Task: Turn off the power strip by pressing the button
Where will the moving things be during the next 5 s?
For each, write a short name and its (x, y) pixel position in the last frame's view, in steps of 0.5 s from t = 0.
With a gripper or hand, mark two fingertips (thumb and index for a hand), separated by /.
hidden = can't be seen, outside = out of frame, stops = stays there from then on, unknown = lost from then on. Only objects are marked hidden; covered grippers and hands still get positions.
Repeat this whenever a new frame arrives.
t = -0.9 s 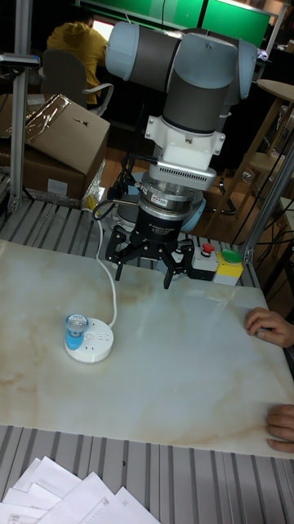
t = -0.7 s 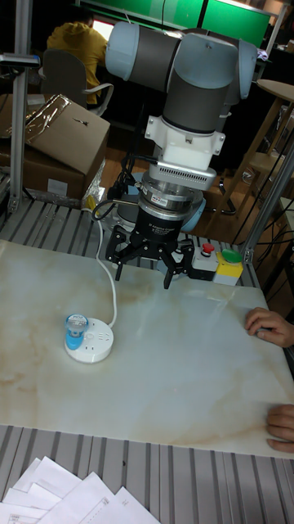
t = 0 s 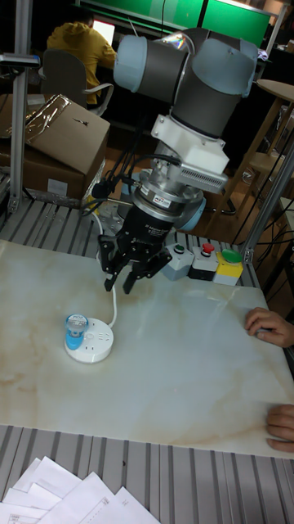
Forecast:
round white power strip: (89, 340) (89, 340) (89, 340) (89, 340) (102, 341) (123, 341) (111, 351) (101, 353) (91, 353) (87, 353) (87, 353)
blue plug-in device: (76, 331) (76, 331) (76, 331) (76, 331) (89, 332) (110, 332) (98, 340) (88, 342) (78, 342) (73, 343) (73, 343)
black robot gripper: (108, 291)/(126, 293) (104, 289)/(108, 291) (112, 289)/(115, 290) (106, 281)/(109, 282) (103, 280)/(106, 282) (103, 283)/(107, 285) (129, 299)/(133, 301) (126, 313)/(129, 315) (108, 331)/(112, 333) (96, 340)/(100, 343) (91, 343)/(94, 346)
human hand on the left: (257, 335)/(250, 334) (256, 336)/(249, 334) (198, 333)/(187, 322) (140, 329)/(125, 313) (134, 327)/(122, 315) (143, 325)/(138, 320) (133, 336)/(129, 332) (137, 339)/(133, 335) (150, 339)/(143, 336) (208, 336)/(202, 336) (244, 336)/(239, 336)

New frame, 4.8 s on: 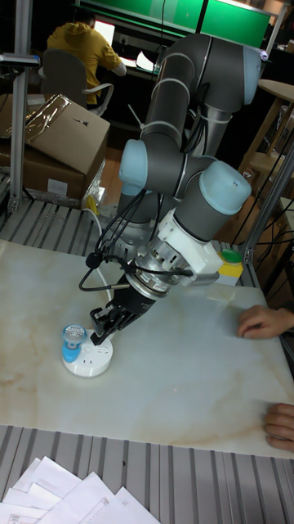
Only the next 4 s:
black robot gripper: (93, 342)/(96, 345) (89, 344)/(92, 347) (85, 345)/(88, 348) (84, 345)/(87, 348) (83, 345)/(87, 348) (83, 346)/(86, 349) (96, 337)/(99, 340) (108, 327)/(111, 330) (115, 322)/(119, 325)

